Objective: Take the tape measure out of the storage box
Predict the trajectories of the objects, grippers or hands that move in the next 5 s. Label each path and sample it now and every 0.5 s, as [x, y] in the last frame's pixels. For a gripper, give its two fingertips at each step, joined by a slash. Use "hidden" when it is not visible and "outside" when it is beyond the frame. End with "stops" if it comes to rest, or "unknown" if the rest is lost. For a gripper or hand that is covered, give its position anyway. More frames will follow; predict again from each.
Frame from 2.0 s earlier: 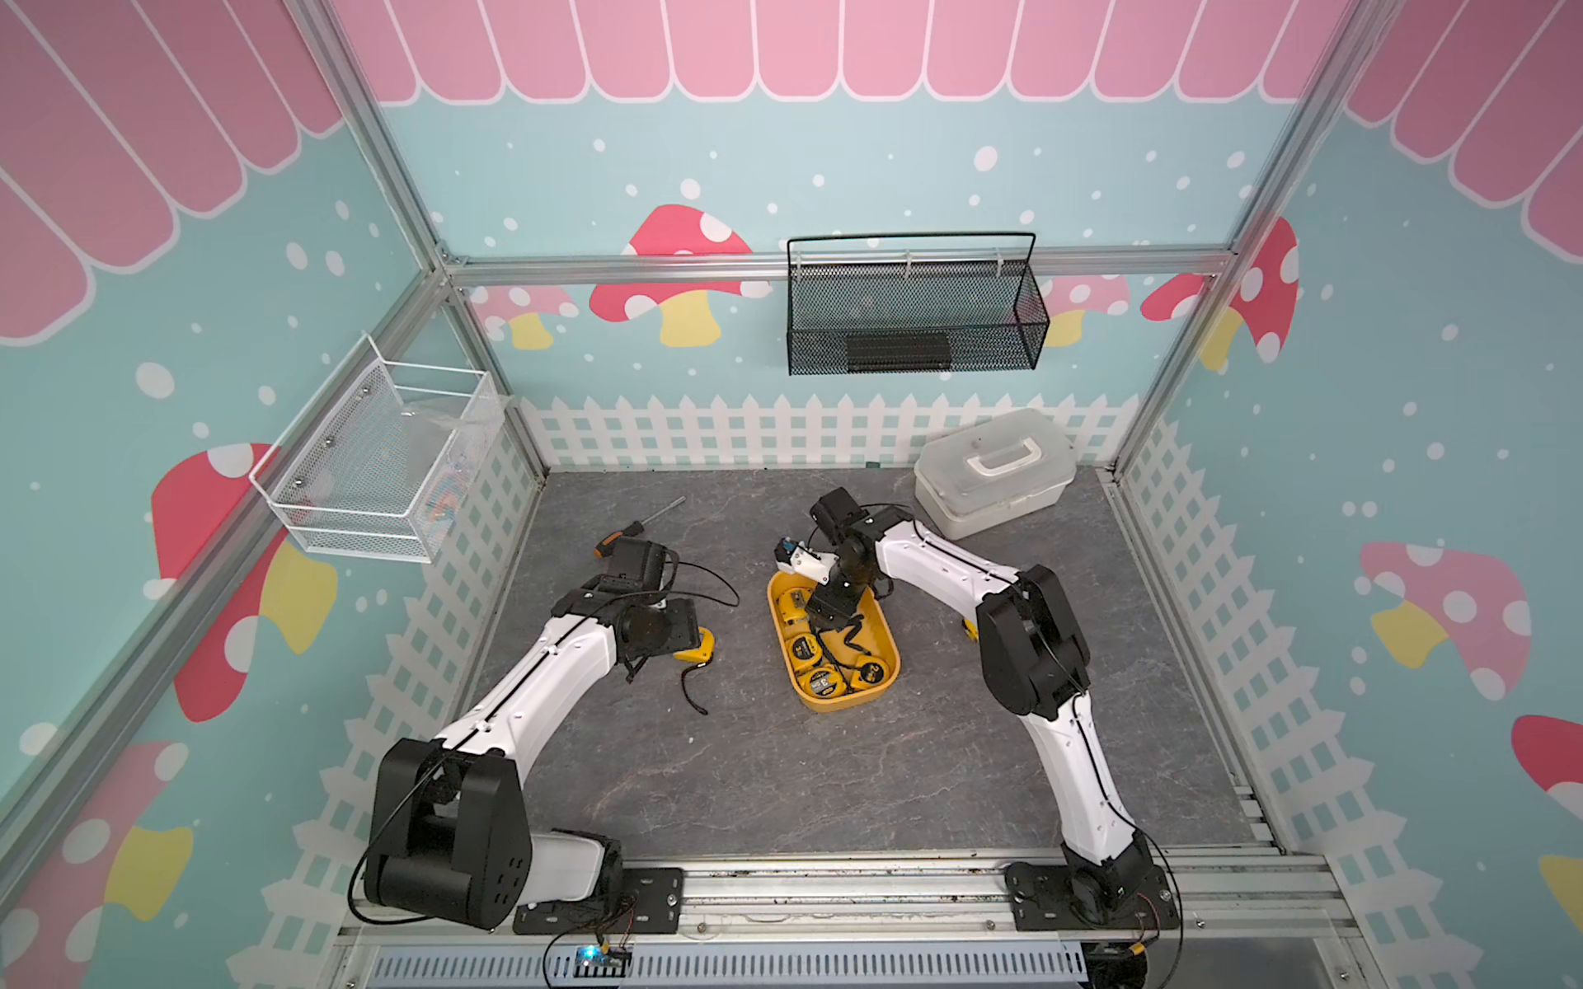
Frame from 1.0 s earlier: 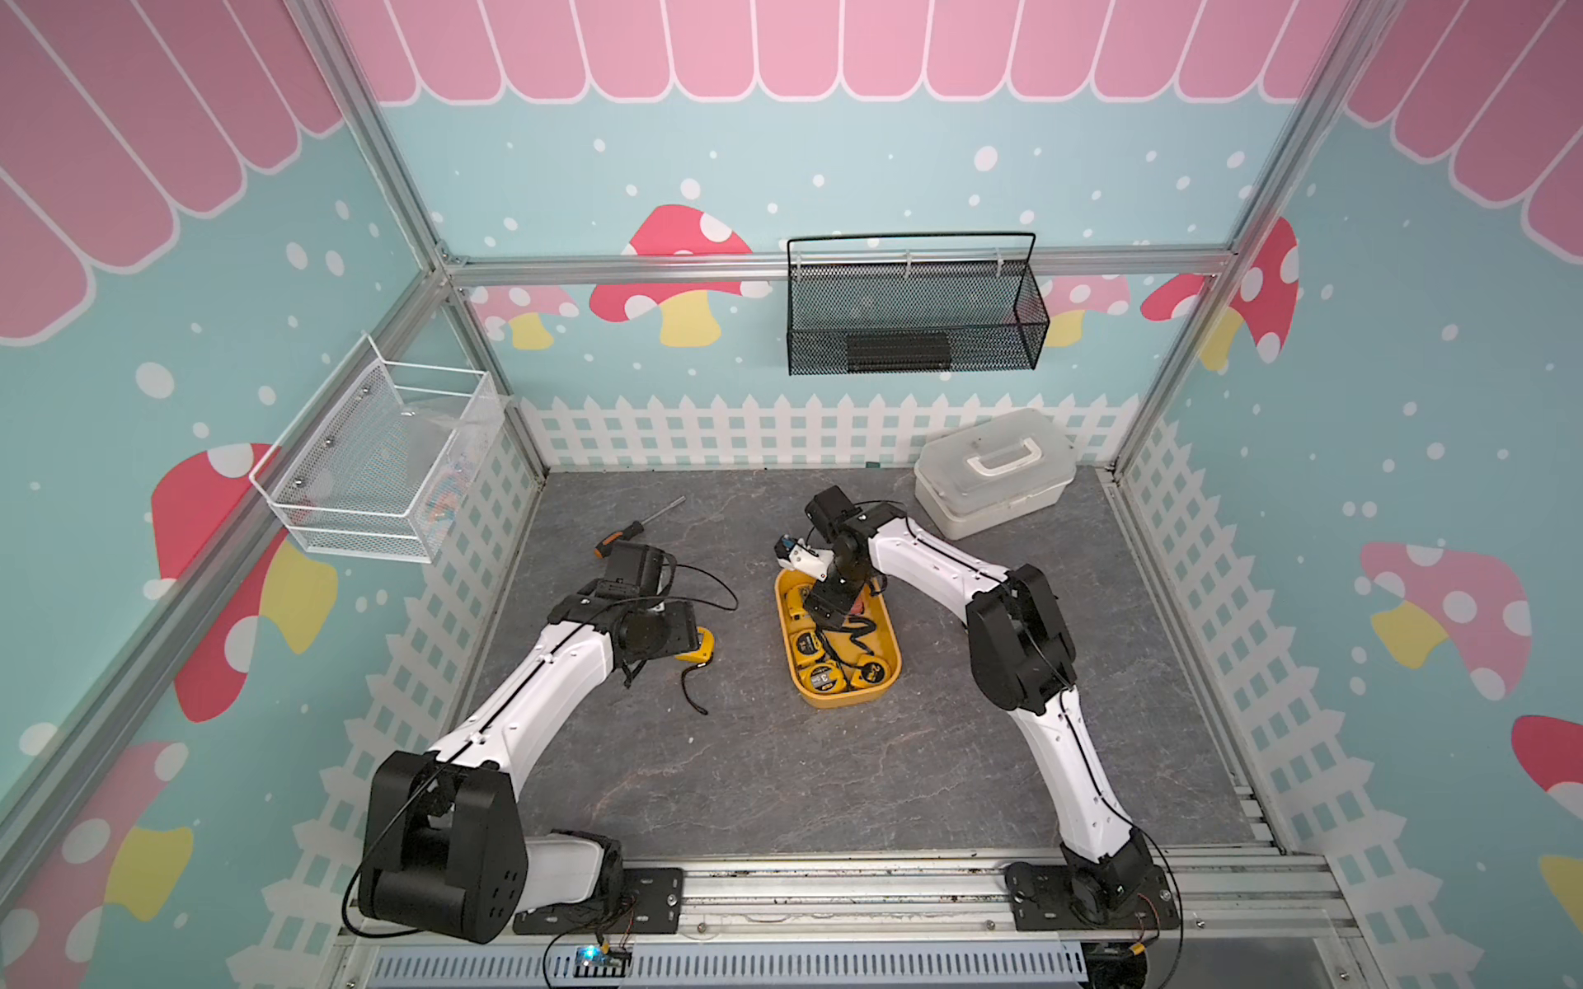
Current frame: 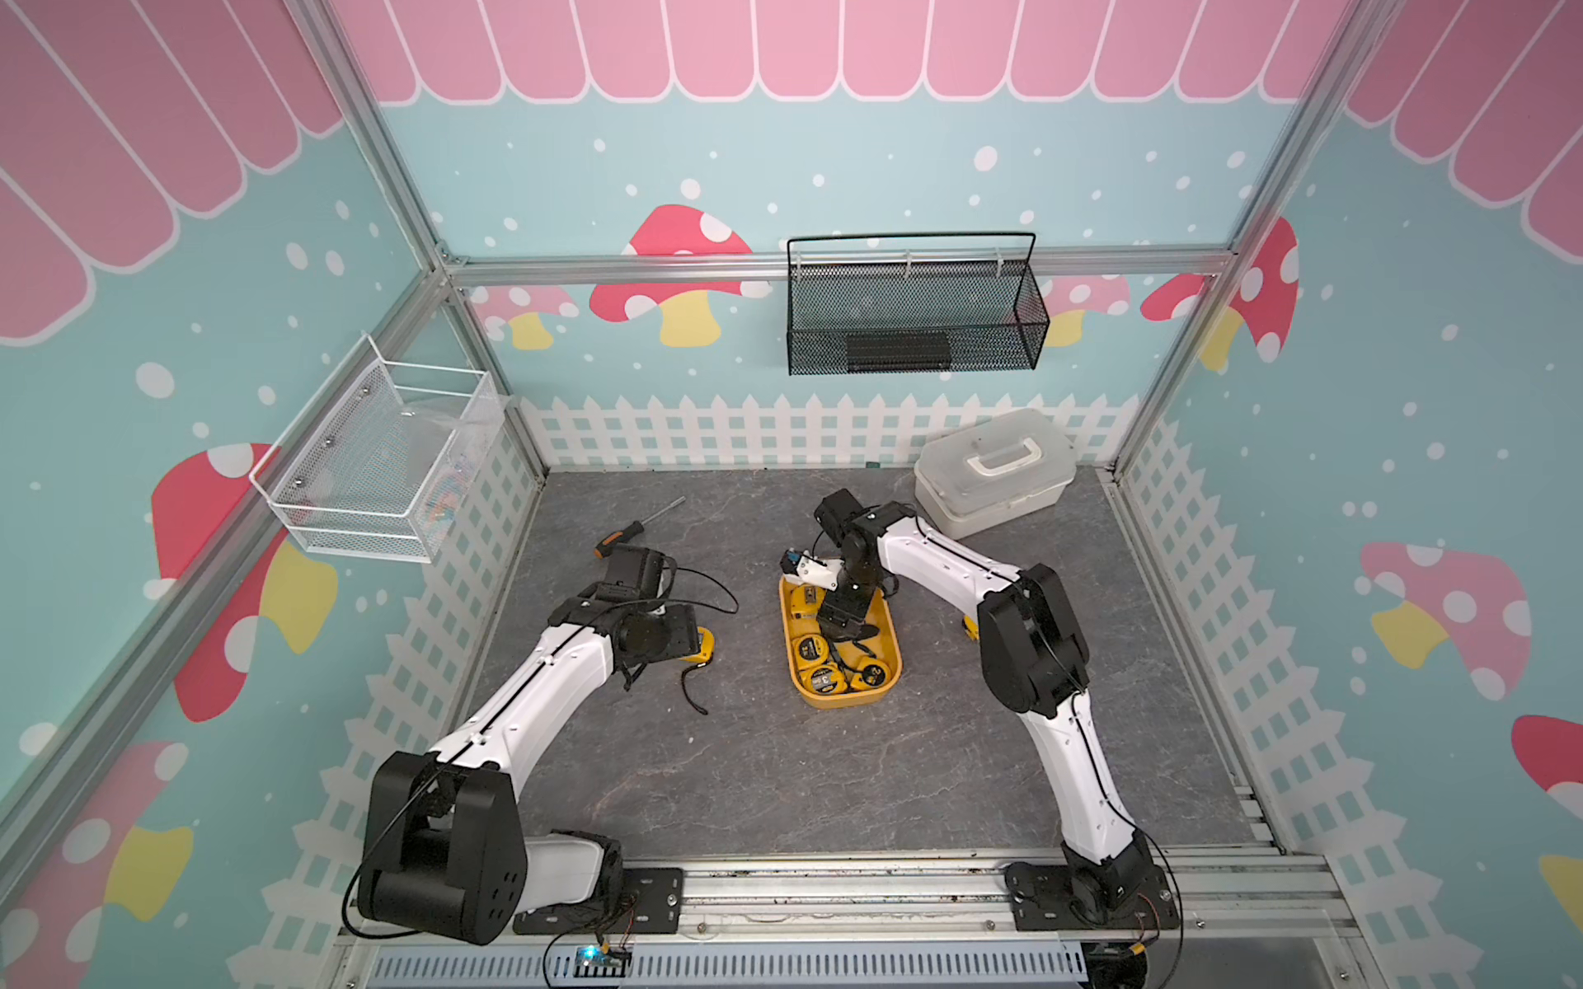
red tape measure: hidden hidden hidden [846, 593] [864, 560] [920, 553] [968, 609] [1015, 649] [1027, 658] stops
robot's left gripper: [653, 645]/[695, 635] [652, 648]/[694, 638] [652, 648]/[694, 638] [652, 650]/[694, 640] [652, 648]/[694, 638] [661, 637]/[701, 627] [672, 633]/[712, 624] [679, 631]/[718, 622] [680, 631]/[719, 622] stops
robot's right gripper: [832, 632]/[849, 590] [839, 628]/[850, 595] [840, 626]/[850, 598] [840, 611]/[851, 583] [855, 571]/[869, 543] [915, 549]/[935, 523] [962, 623]/[986, 603] [999, 653]/[1029, 641] [1013, 662]/[1045, 653] stops

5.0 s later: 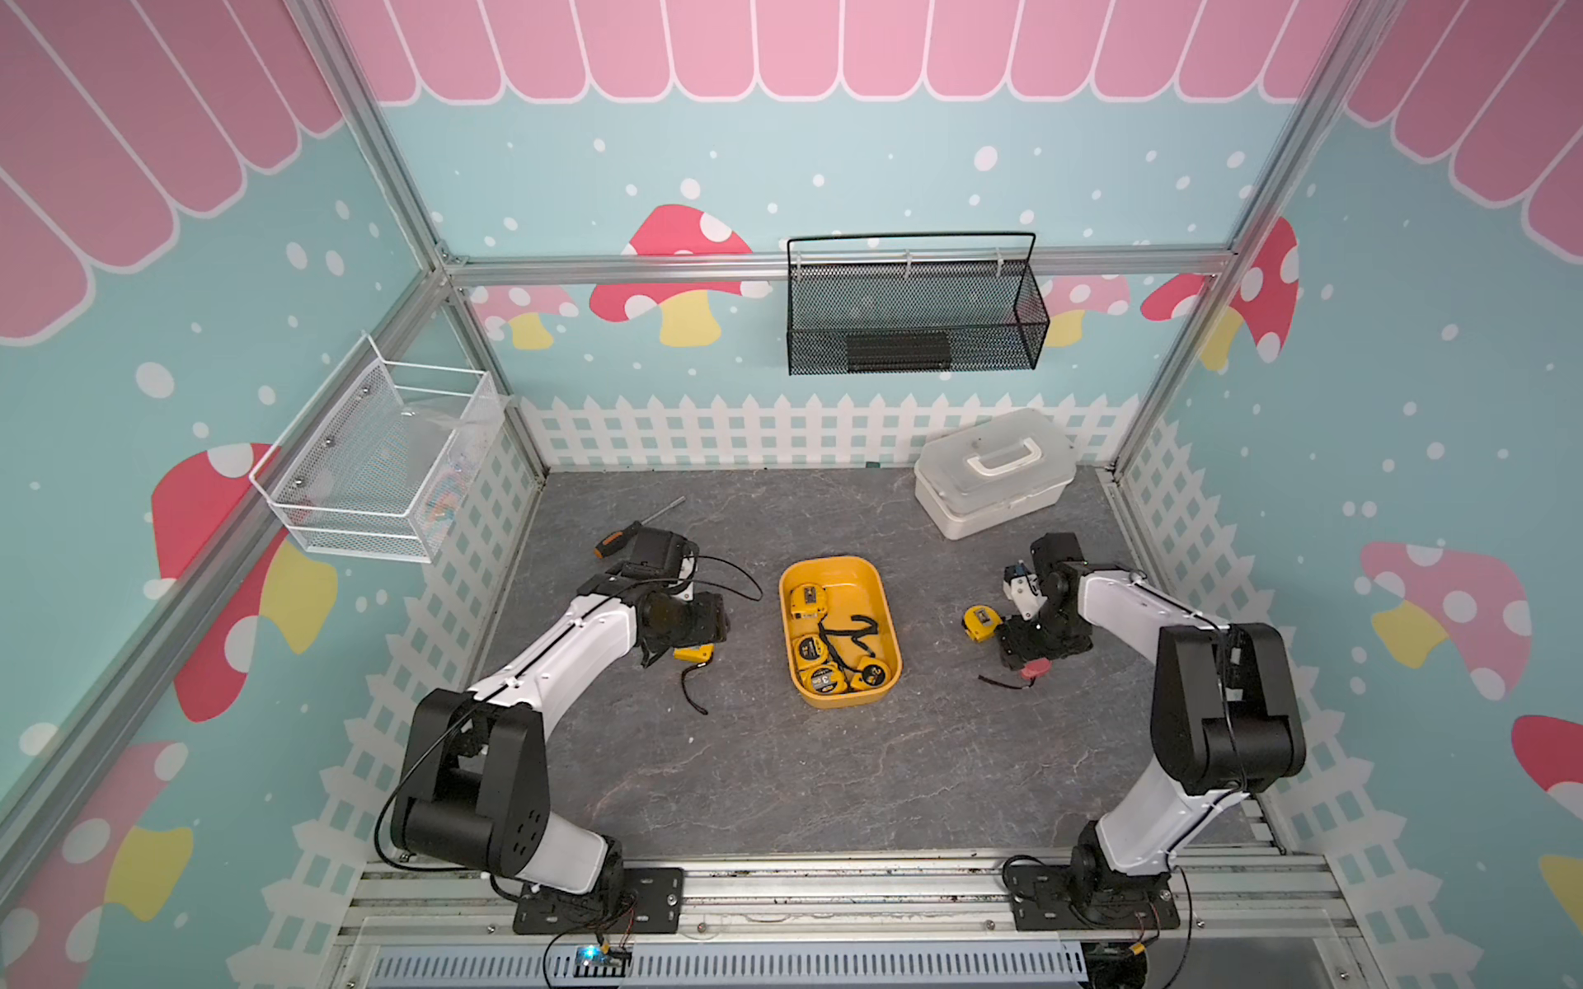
robot's left gripper: [689, 635]/[728, 627] [737, 608]/[778, 607] [801, 606]/[841, 610] [799, 605]/[838, 610] [804, 598]/[842, 606] [826, 606]/[864, 619] [800, 594]/[839, 605] stops
robot's right gripper: [1005, 661]/[1053, 649] [978, 604]/[1027, 589] [953, 603]/[998, 589] [947, 617]/[990, 603] [944, 621]/[987, 608] stops

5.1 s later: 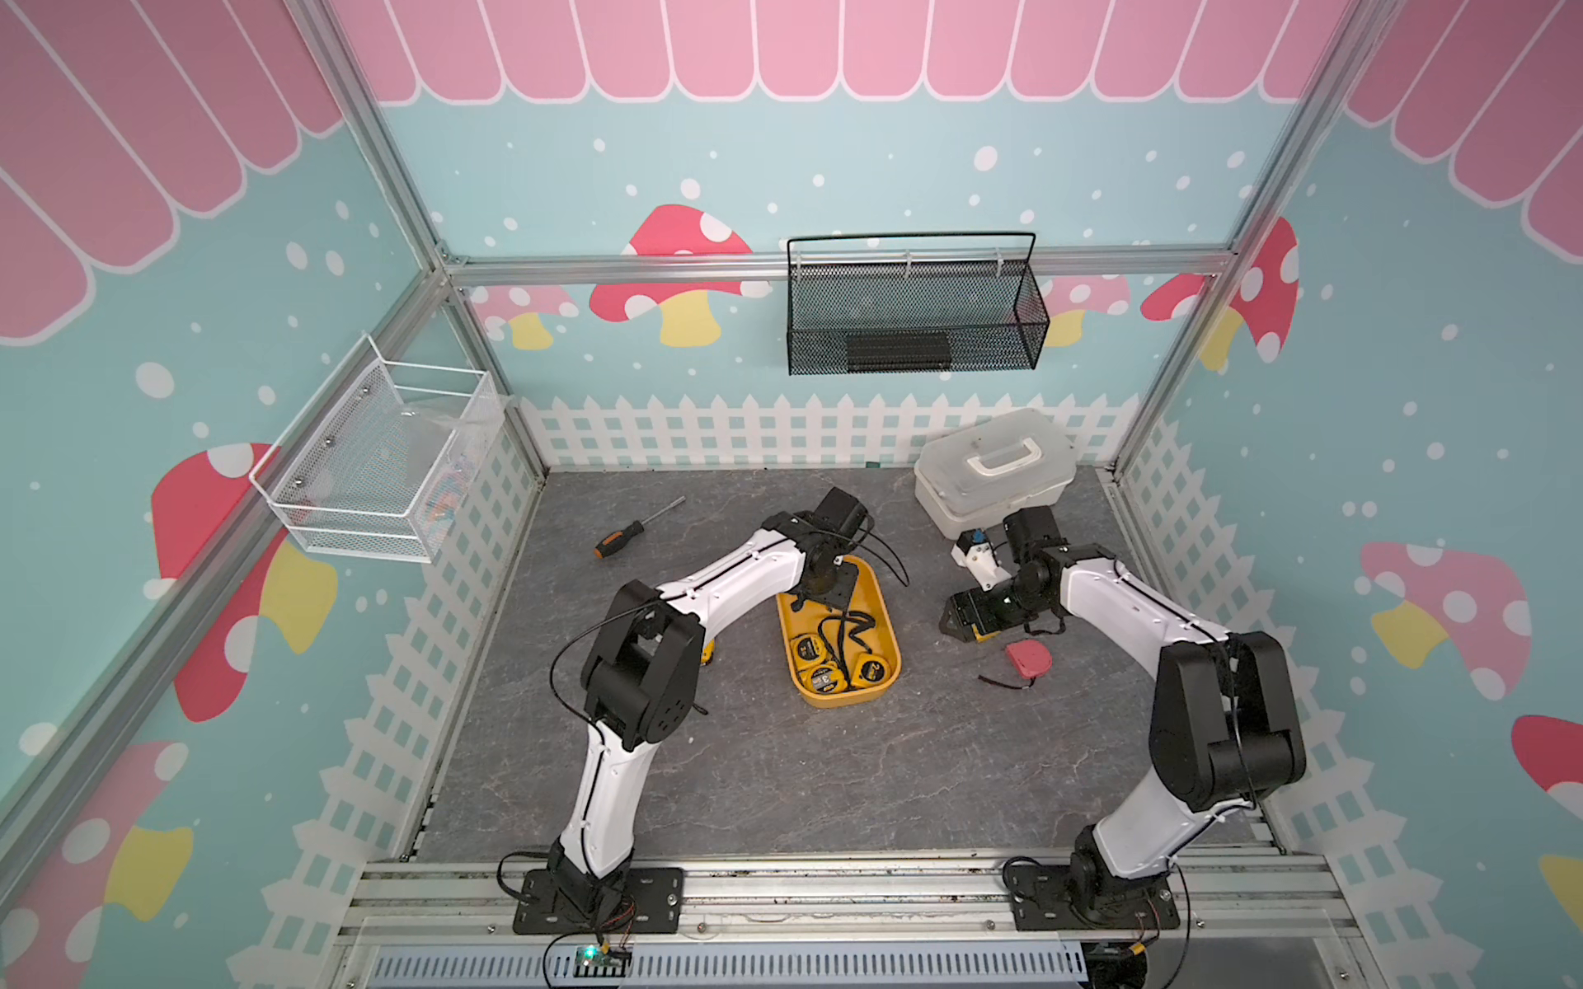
robot's left gripper: [810, 586]/[842, 596] [783, 549]/[818, 556] [704, 536]/[740, 538] [651, 578]/[687, 576] [638, 626]/[672, 622] [636, 631]/[669, 626] [637, 630]/[670, 624] [635, 632]/[672, 625] [627, 626]/[668, 618] [620, 615]/[662, 605] [621, 640]/[664, 627]
robot's right gripper: [942, 628]/[984, 615] [941, 628]/[983, 616] [938, 630]/[979, 618] [935, 632]/[976, 619] [935, 633]/[976, 620] [935, 634]/[976, 621] [935, 636]/[976, 623] [934, 636]/[976, 623] [921, 629]/[962, 613] [871, 617]/[907, 591] [813, 643]/[841, 612]

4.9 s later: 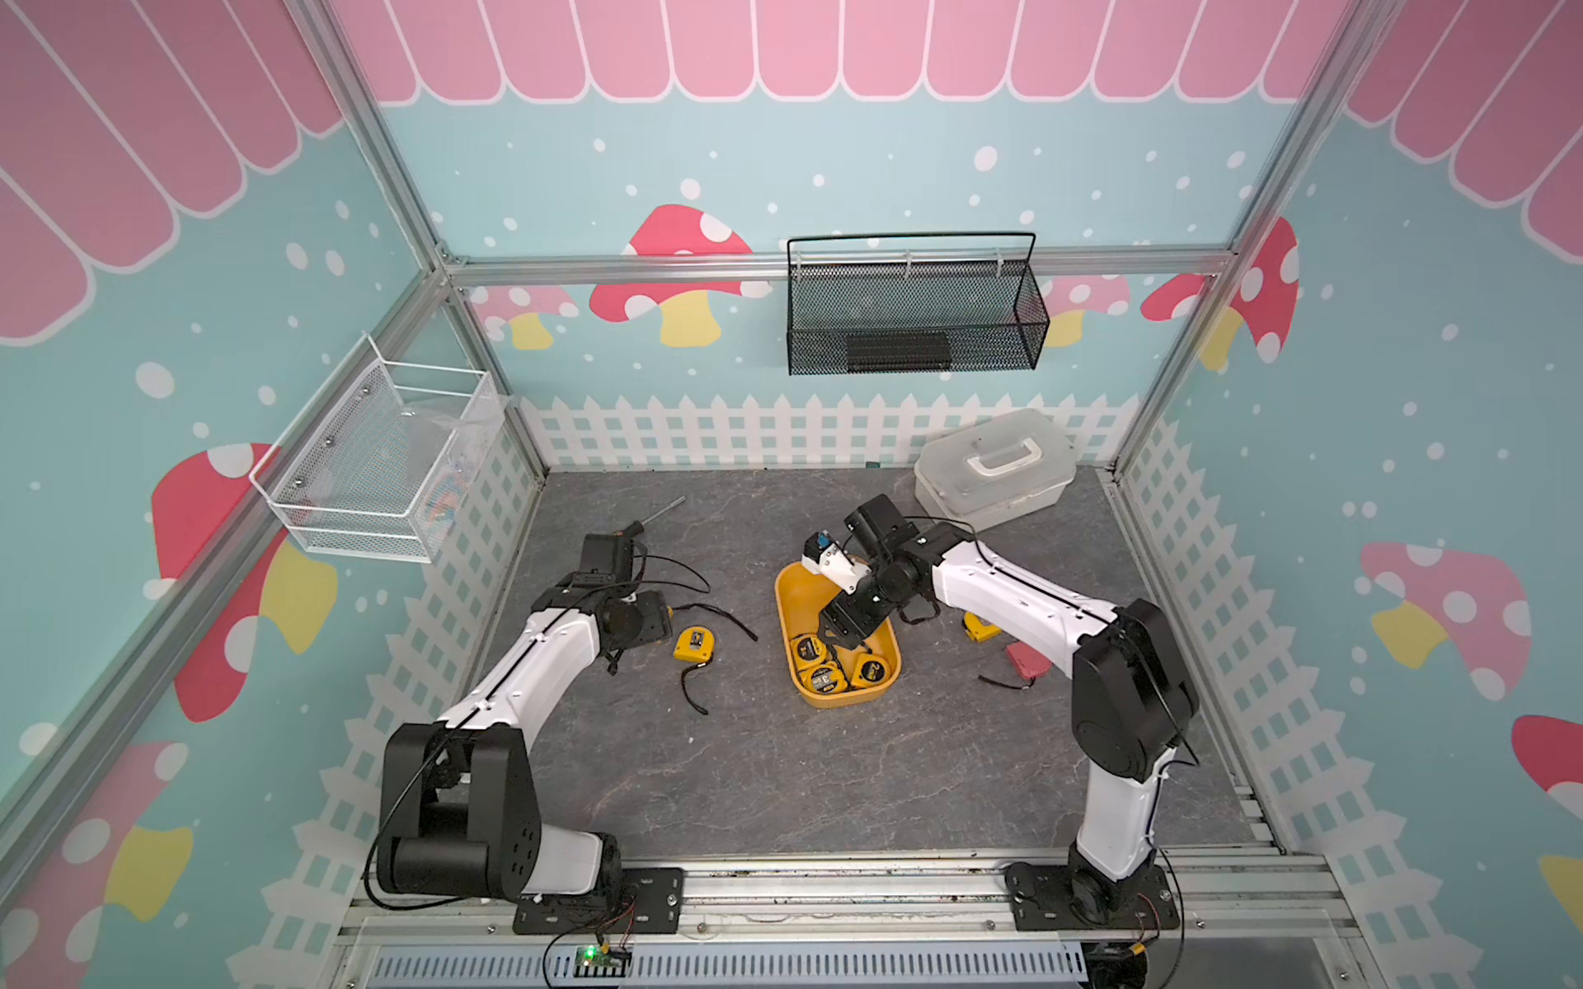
black and yellow tape measure: [809, 650] [809, 650] hidden hidden hidden hidden hidden hidden hidden hidden [842, 581]
robot's right gripper: [822, 637]/[851, 606] [793, 662]/[819, 628] [797, 665]/[823, 630] [805, 650]/[831, 614] [799, 654]/[819, 612] [802, 657]/[810, 611] [799, 659]/[800, 616] [801, 660]/[801, 626] [805, 655]/[807, 624] [809, 629]/[813, 597] [824, 582]/[831, 548]

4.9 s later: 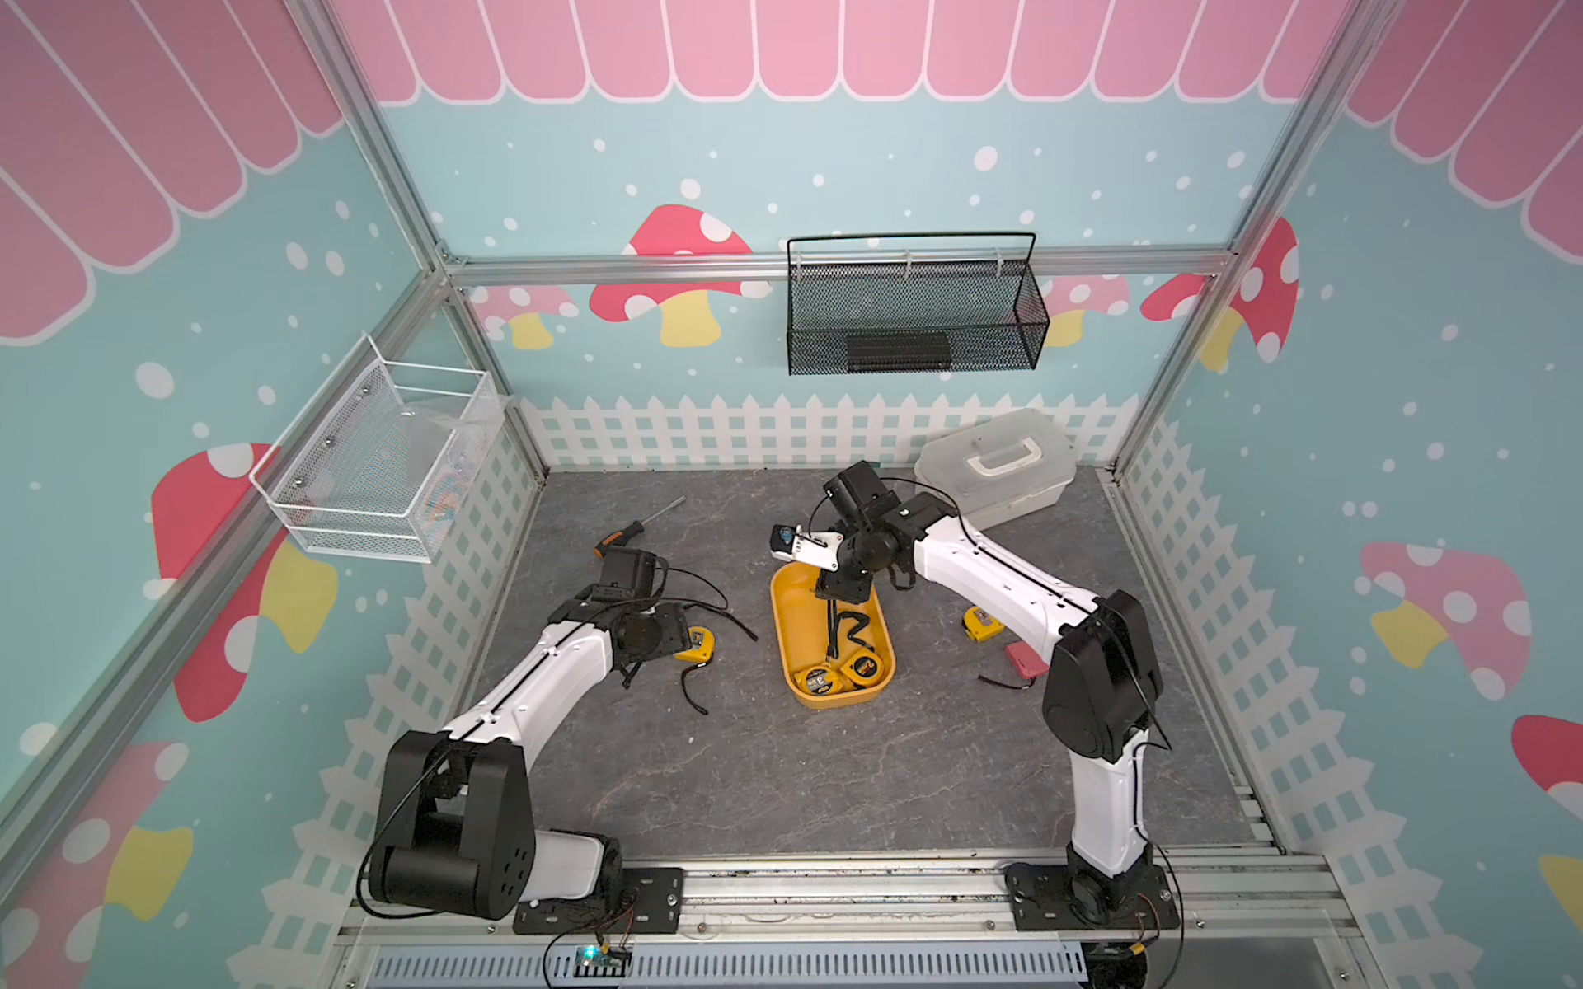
black and yellow tape measure: [834, 588] [876, 553] [930, 561] [942, 626] stops
robot's left gripper: [641, 646]/[683, 633] [640, 646]/[683, 633] [641, 648]/[683, 635] [642, 650]/[684, 637] [642, 651]/[684, 638] [642, 649]/[684, 636] [649, 650]/[691, 637] [705, 604]/[749, 601] [798, 627]/[841, 639] [834, 648]/[875, 663] [841, 660]/[881, 676]
robot's right gripper: [820, 593]/[827, 560] [852, 563]/[862, 530] [914, 565]/[930, 533] [927, 633]/[945, 606] [930, 645]/[950, 620] [931, 649]/[952, 627] [929, 646]/[953, 623] [924, 615]/[958, 582] [941, 575]/[981, 544] [945, 589]/[987, 561] [949, 593]/[991, 566]

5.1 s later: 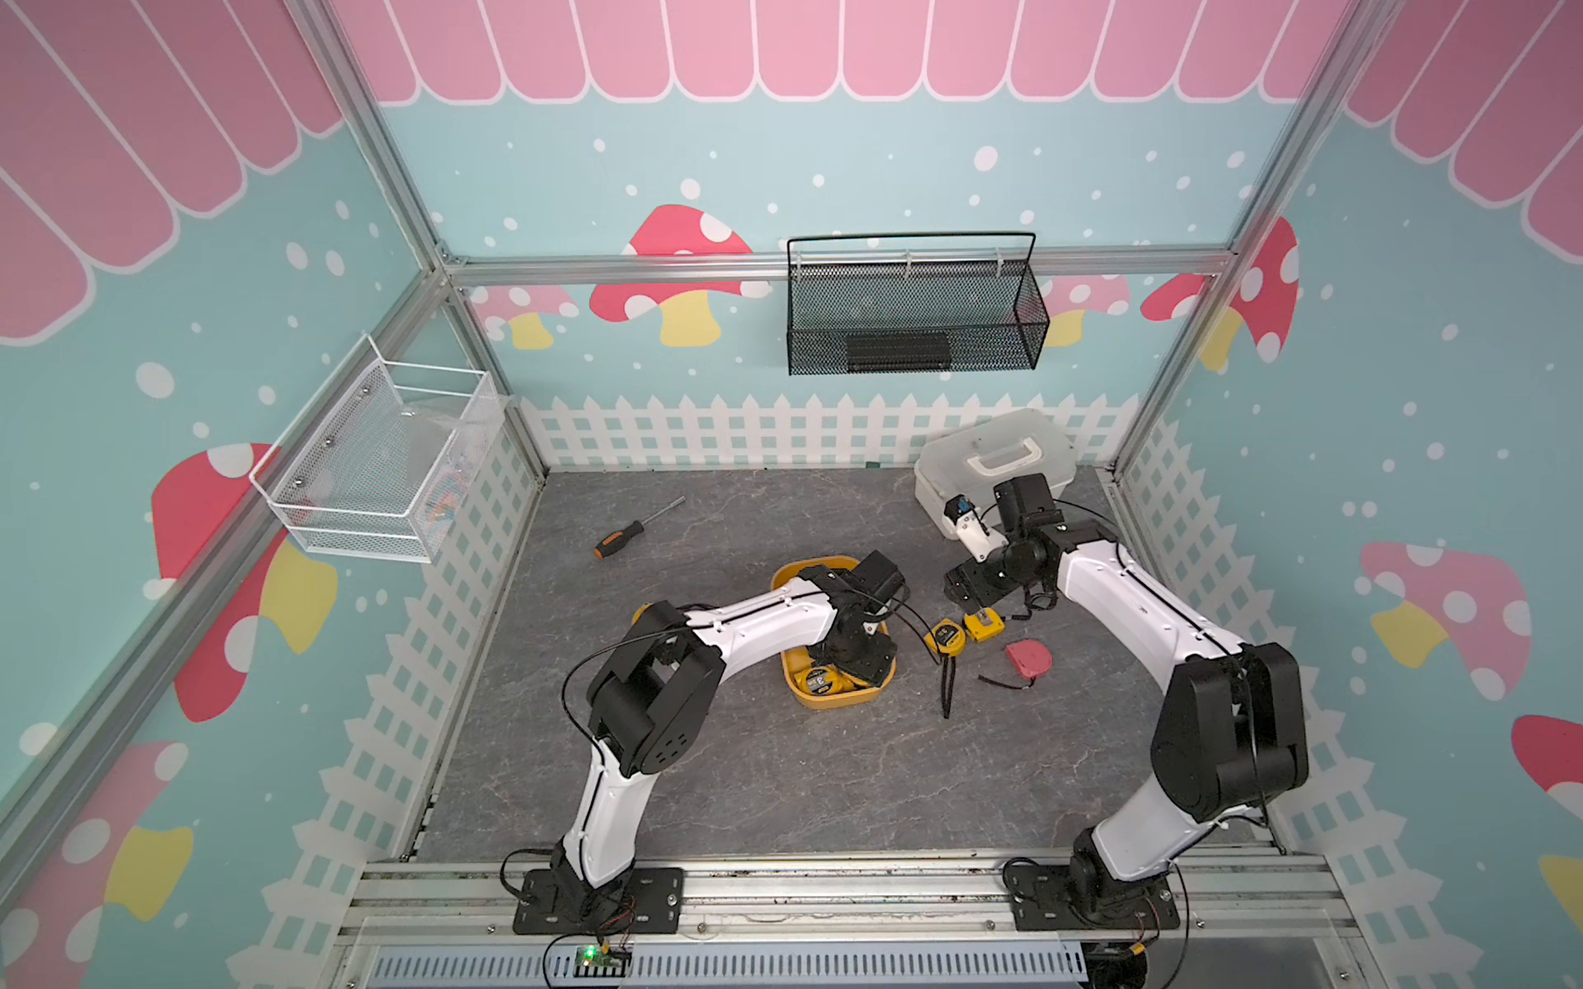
robot's left gripper: [841, 660]/[881, 676] [830, 652]/[870, 667] [825, 647]/[865, 663] [827, 640]/[865, 662] [829, 646]/[863, 667] [833, 643]/[863, 662] [833, 642]/[860, 658] [815, 593]/[845, 605] [693, 585]/[727, 587] [633, 655]/[668, 649] [632, 675]/[665, 668]

